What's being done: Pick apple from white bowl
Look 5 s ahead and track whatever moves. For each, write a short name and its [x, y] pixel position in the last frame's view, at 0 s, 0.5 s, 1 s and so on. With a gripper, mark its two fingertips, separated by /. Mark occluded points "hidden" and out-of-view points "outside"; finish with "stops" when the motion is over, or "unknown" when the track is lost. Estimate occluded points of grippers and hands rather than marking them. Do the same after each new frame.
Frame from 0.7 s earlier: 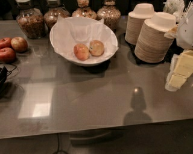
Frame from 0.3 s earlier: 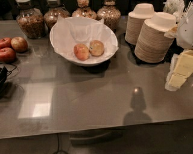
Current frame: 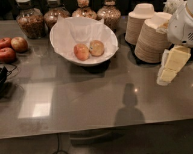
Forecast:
robot gripper: [162, 83]/[157, 30] [147, 75]/[142, 25] [143, 72]/[137, 23] [128, 63]/[125, 20] [114, 54]/[112, 16] [107, 51]/[104, 16] [102, 52]/[98, 16] [98, 55]/[94, 17] [95, 55]/[91, 19] [93, 54]/[90, 25] [91, 55]/[86, 27]

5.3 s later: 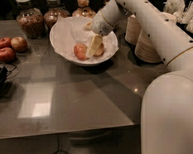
red apple: [81, 52] [81, 52] [81, 52] [81, 52] [81, 52] [81, 52] [82, 51] [82, 51] [82, 51] [79, 48] [74, 43]
robot gripper: [88, 56]/[84, 29] [89, 59]/[81, 32] [88, 61]/[80, 35] [89, 61]/[80, 36] [88, 61]/[79, 38] [86, 61]/[78, 40] [84, 60]/[78, 43] [83, 60]/[79, 44] [83, 60]/[79, 44] [81, 56]/[76, 40] [78, 52]/[72, 35]

